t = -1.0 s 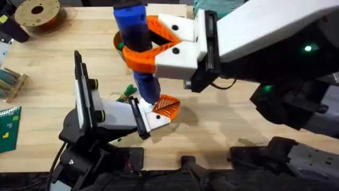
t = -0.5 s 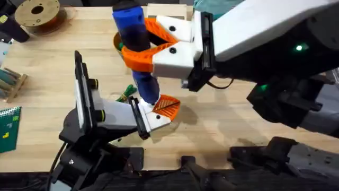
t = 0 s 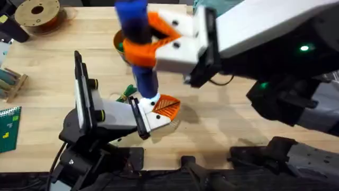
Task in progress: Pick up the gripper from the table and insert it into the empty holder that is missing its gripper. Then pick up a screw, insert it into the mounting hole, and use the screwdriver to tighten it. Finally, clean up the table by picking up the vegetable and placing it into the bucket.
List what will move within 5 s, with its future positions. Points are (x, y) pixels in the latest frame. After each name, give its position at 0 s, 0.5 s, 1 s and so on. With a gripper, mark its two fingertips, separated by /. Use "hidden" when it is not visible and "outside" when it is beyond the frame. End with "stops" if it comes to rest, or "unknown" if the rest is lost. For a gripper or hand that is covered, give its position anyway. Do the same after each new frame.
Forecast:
blue and black electric screwdriver: (139, 44) (181, 29) hidden hidden hidden (231, 52) stops
left gripper: (180, 101)/(180, 103) (180, 101)/(180, 103) (180, 101)/(180, 103) (180, 101)/(180, 103) (180, 101)/(180, 103) (173, 88)/(186, 115) (165, 79)/(185, 105) (154, 70)/(178, 87) (145, 69)/(170, 88) (132, 78)/(155, 95) (122, 89)/(142, 100)
right gripper: (131, 15)/(123, 42) (174, 4)/(169, 16) (198, 8)/(192, 19) (209, 22)/(201, 43) (219, 35)/(209, 66) (220, 36)/(206, 58) (221, 29)/(200, 55) (219, 32)/(196, 56) stops

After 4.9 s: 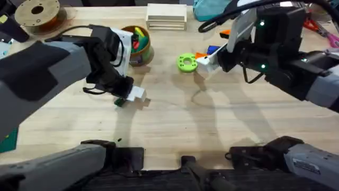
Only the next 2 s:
green toy asparagus bundle: (126, 95) (129, 98) (128, 61) (129, 42) (129, 41)
left gripper: (121, 88)/(144, 100) (128, 95)/(134, 99) (125, 58)/(132, 62) (126, 39)/(133, 42) (117, 41)/(141, 33)
right gripper: (219, 33)/(195, 55) (219, 33)/(195, 55) (219, 39)/(196, 60) (219, 41)/(196, 62) (219, 44)/(196, 65)

